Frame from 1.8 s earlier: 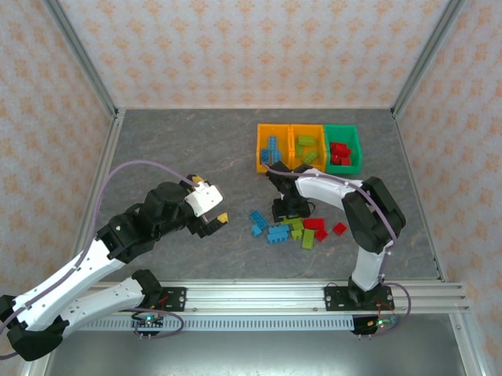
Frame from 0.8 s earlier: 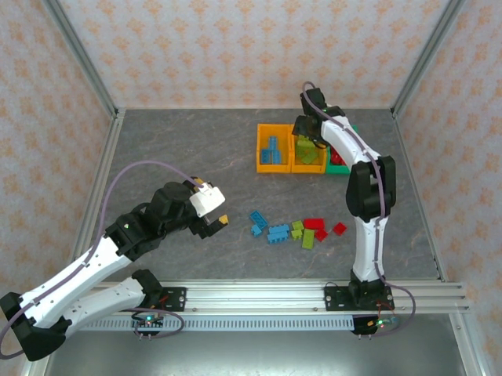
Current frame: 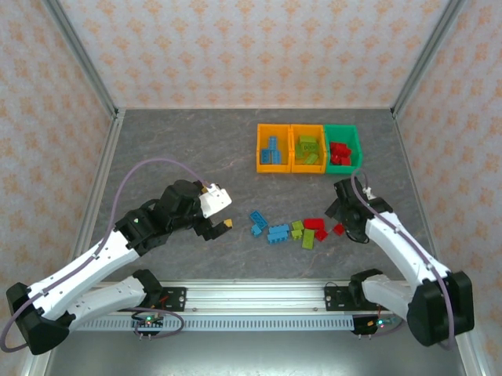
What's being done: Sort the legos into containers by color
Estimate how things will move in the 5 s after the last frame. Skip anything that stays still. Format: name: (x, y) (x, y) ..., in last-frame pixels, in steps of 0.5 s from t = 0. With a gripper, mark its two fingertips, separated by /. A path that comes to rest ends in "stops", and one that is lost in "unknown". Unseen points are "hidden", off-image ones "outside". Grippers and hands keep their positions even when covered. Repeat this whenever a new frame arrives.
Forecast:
small red brick: (340, 229) hidden hidden hidden hidden (343, 140) (343, 140) (343, 140) (343, 140) hidden hidden
robot's right gripper: (337, 213)/(358, 230) (331, 224)/(345, 234) (340, 197)/(346, 203) (346, 133)/(353, 138) (339, 147)/(355, 158) (319, 224)/(338, 232) (315, 232)/(330, 239) (321, 236)/(331, 241) (335, 181)/(342, 186) (338, 136)/(348, 143) (332, 151)/(346, 160)

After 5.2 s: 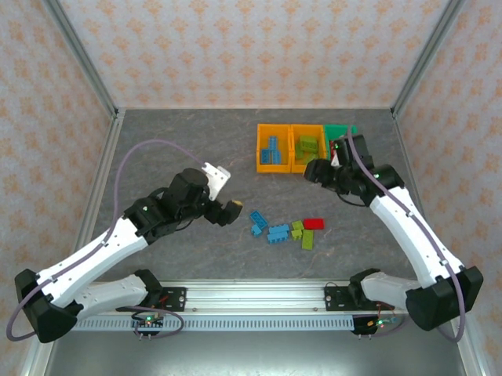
long blue brick: (259, 219) (257, 221) (256, 222) (263, 189) (271, 148) (271, 141) stops
small blue brick: (256, 230) (252, 233) (247, 236) (246, 237) (246, 237) (246, 237) (246, 237) (247, 237) (249, 238) hidden hidden
robot's left gripper: (215, 186)/(238, 203) (242, 214)/(263, 207) (249, 223)/(258, 219) (265, 164)/(273, 164) (270, 122)/(281, 123) (260, 121)/(276, 122) (185, 148)/(210, 161) (190, 197)/(206, 229) (196, 199)/(209, 232) (199, 199)/(213, 232) (200, 199)/(215, 231)
robot's right gripper: (310, 172)/(326, 178) (306, 197)/(325, 202) (310, 200)/(330, 205) (303, 199)/(322, 205) (306, 197)/(324, 204) (303, 195)/(321, 202) (244, 221)/(264, 219) (242, 234)/(254, 231) (246, 220)/(253, 219) (276, 142)/(283, 142) (277, 135)/(293, 136)

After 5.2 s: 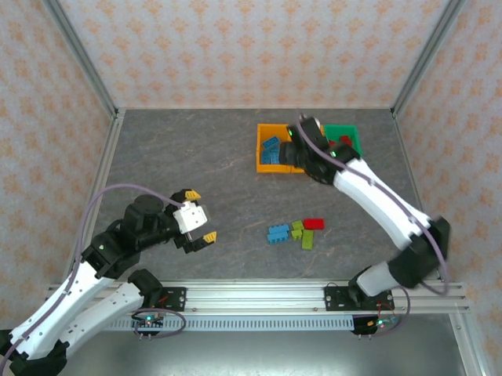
long blue brick: (278, 237) (277, 238) (276, 238) (275, 220) (272, 176) (270, 151) stops
robot's right gripper: (286, 152)/(305, 153) (267, 224)/(287, 224) (266, 232)/(288, 233) (267, 236)/(284, 237) (272, 178)/(290, 181) (269, 131)/(287, 134) (288, 149)/(313, 154) (299, 231)/(320, 235) (301, 241)/(312, 243) (311, 220)/(319, 222) (308, 152)/(315, 154)

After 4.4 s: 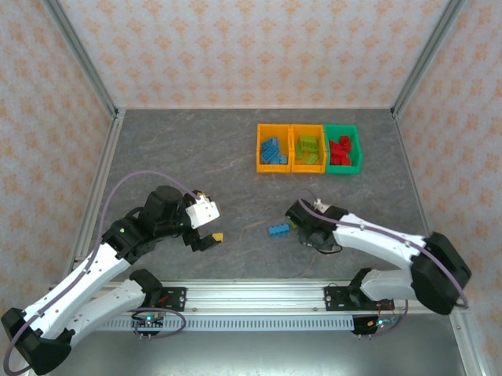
small green brick: (293, 223) (294, 217) (295, 212) hidden hidden hidden hidden hidden (312, 153) stops
robot's right gripper: (309, 236)/(317, 238) (311, 156)/(318, 159) (304, 146)/(321, 152) (295, 201)/(316, 200) (289, 211)/(306, 207) (294, 210)/(301, 209) (308, 162)/(315, 164) (302, 135)/(317, 141) (289, 195)/(308, 196) (293, 221)/(309, 219) (290, 221)/(305, 218)

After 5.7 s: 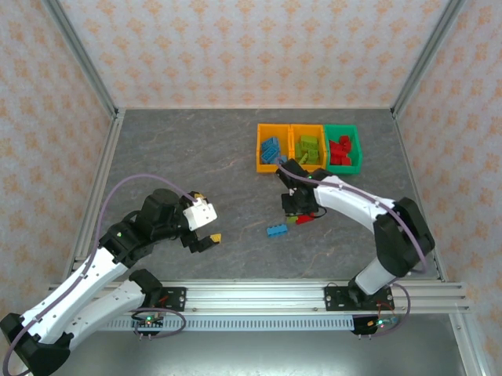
small green brick: (292, 217) hidden hidden hidden (314, 142) stops
long red brick: (304, 217) (304, 217) (304, 217) (304, 217) (304, 217) (306, 201) (311, 176) hidden hidden hidden hidden
robot's right gripper: (291, 211)/(298, 210) (312, 165)/(318, 166) (294, 127)/(310, 130) (306, 181)/(330, 191) (292, 218)/(320, 222) (292, 221)/(311, 219) (294, 215)/(318, 214) (295, 177)/(320, 183) (295, 174)/(319, 176) (298, 175)/(313, 177) (310, 183)/(325, 187)

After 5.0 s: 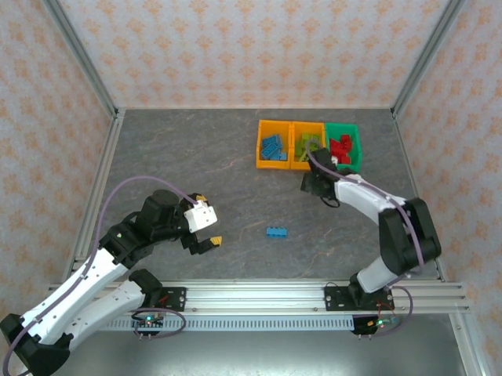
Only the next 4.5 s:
long blue brick: (276, 233) (276, 233) (276, 233) (276, 233) hidden hidden (275, 141) stops
robot's left gripper: (209, 205)/(220, 236) (211, 206)/(221, 238) (236, 201)/(249, 227) (274, 222)/(284, 244) (279, 234)/(281, 239) (281, 185)/(285, 190) (278, 123)/(283, 125) (271, 131)/(280, 135) (185, 158)/(214, 165) (139, 191)/(169, 188)
robot's right gripper: (309, 184)/(324, 188) (341, 126)/(355, 133) (334, 133)/(357, 147) (330, 182)/(356, 195) (330, 182)/(356, 195) (310, 191)/(333, 202) (308, 188)/(330, 200) (323, 188)/(346, 202) (352, 179)/(379, 191) (346, 174)/(372, 184)

